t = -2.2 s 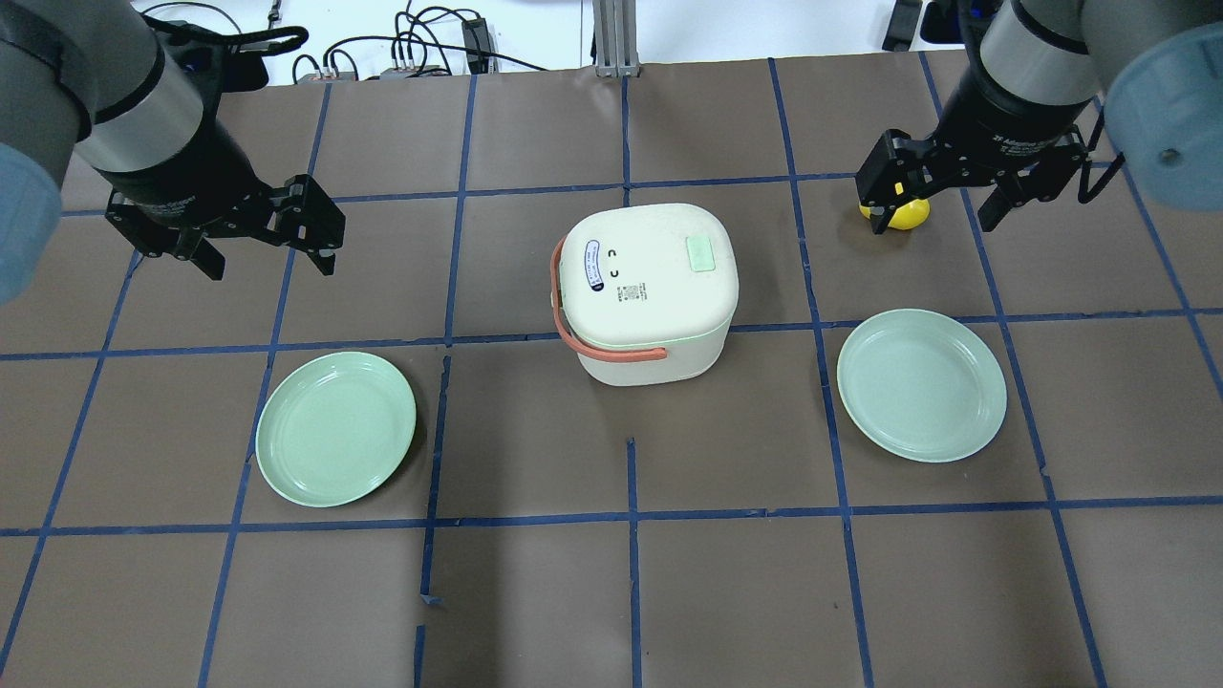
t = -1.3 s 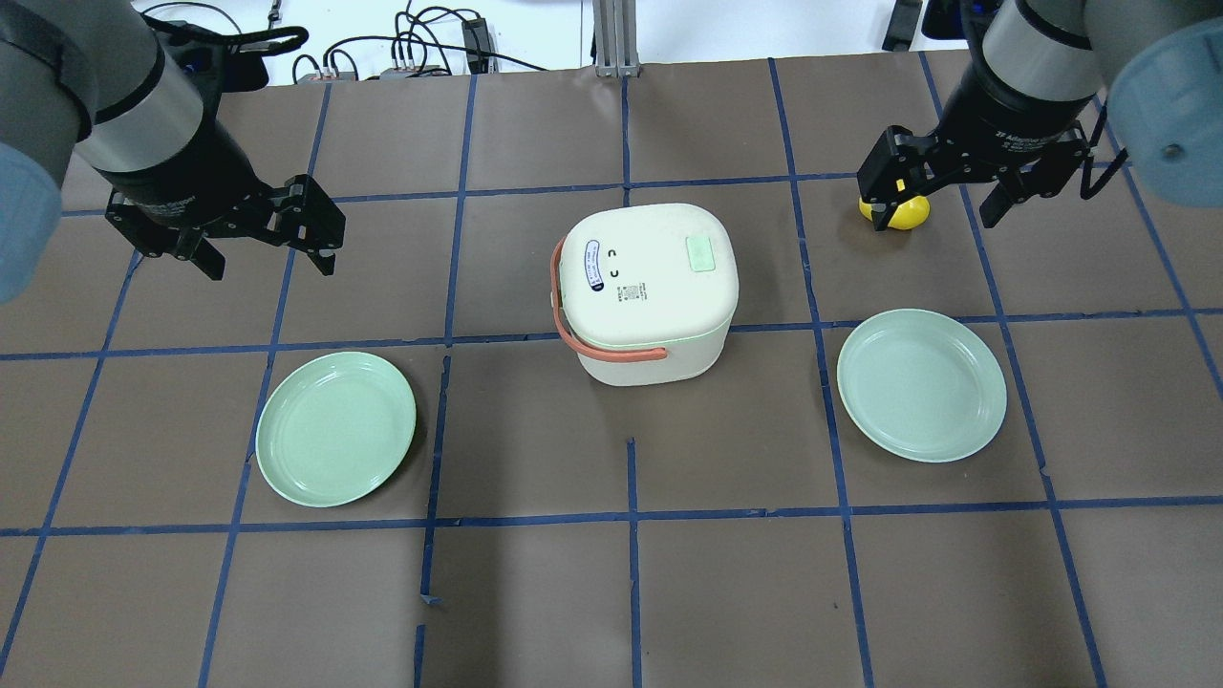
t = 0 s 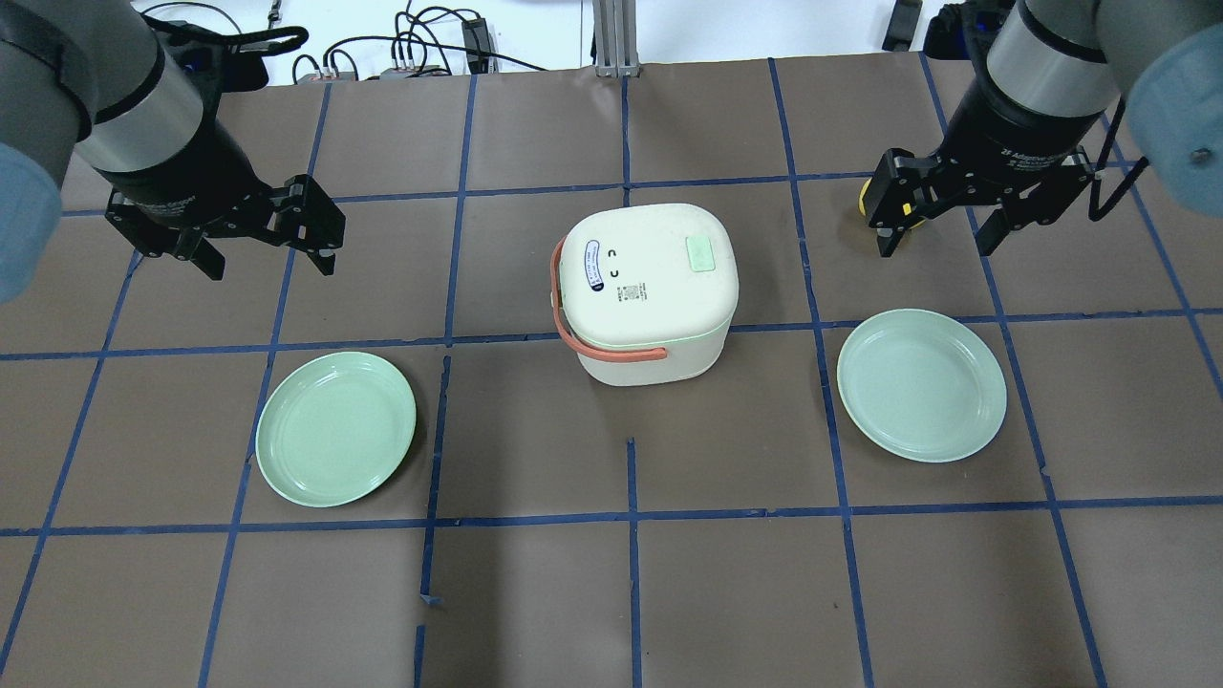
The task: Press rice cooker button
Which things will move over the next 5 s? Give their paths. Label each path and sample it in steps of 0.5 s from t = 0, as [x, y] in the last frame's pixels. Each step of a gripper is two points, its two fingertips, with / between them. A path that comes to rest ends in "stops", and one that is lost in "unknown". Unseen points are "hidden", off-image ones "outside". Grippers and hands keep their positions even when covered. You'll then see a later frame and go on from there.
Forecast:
robot's right gripper: [885, 247]/[979, 246] [903, 246]/[928, 246] [813, 249]/[813, 249] [763, 255]/[764, 255] [735, 262]/[736, 262] [724, 264]/[725, 264] [700, 260]/[701, 260] [693, 263]/[693, 263] [698, 264]/[698, 264] stops

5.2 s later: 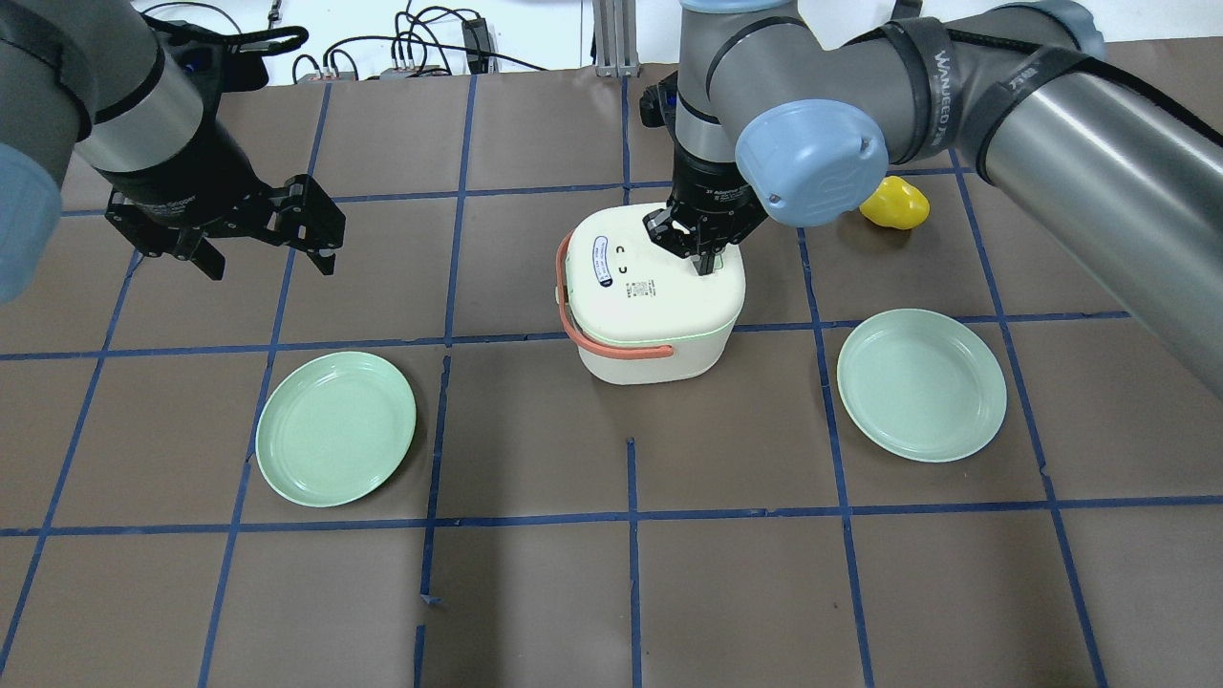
robot's right gripper: [703, 269]/[704, 269] [705, 263]/[705, 262] [705, 257]/[706, 257] [709, 260]/[709, 260] [711, 263]/[711, 263] [711, 252]/[711, 251] [712, 222]/[714, 221] [719, 180]/[761, 170] [785, 134]/[880, 121] [859, 112]/[959, 105] [888, 113]/[990, 108]

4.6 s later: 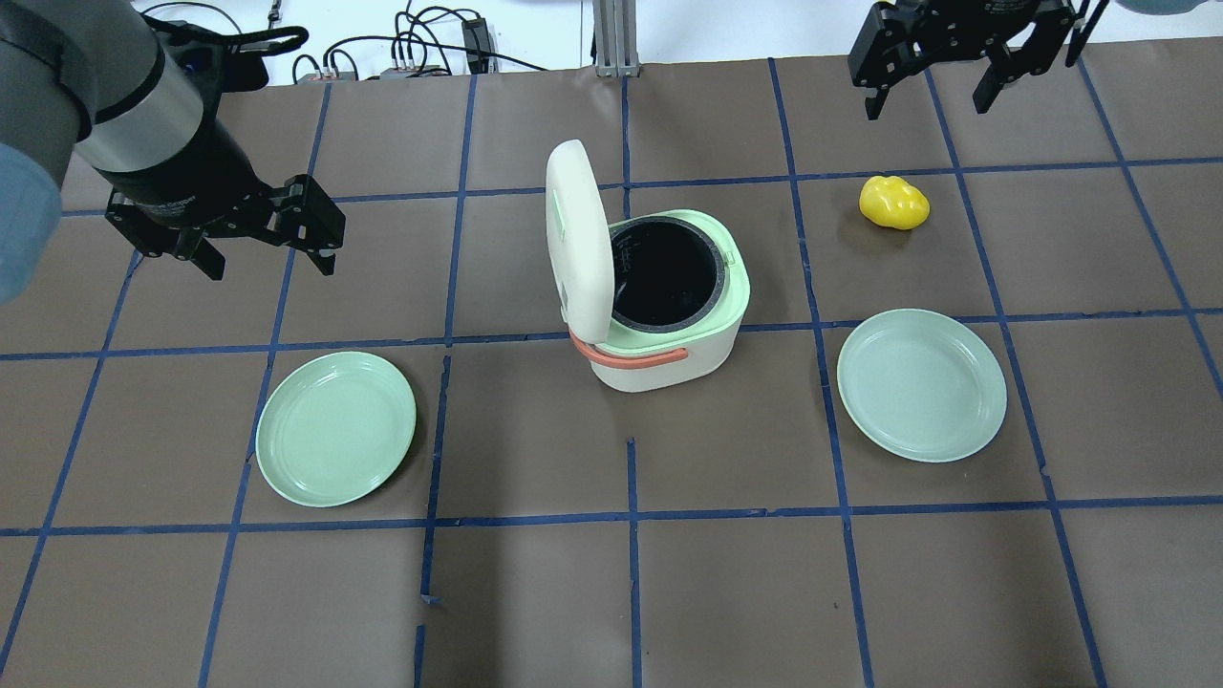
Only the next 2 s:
robot's right gripper: [873, 111]/[973, 105] [888, 115]/[991, 111] [888, 135]/[993, 129] [890, 146]/[995, 138] [890, 149]/[994, 141]

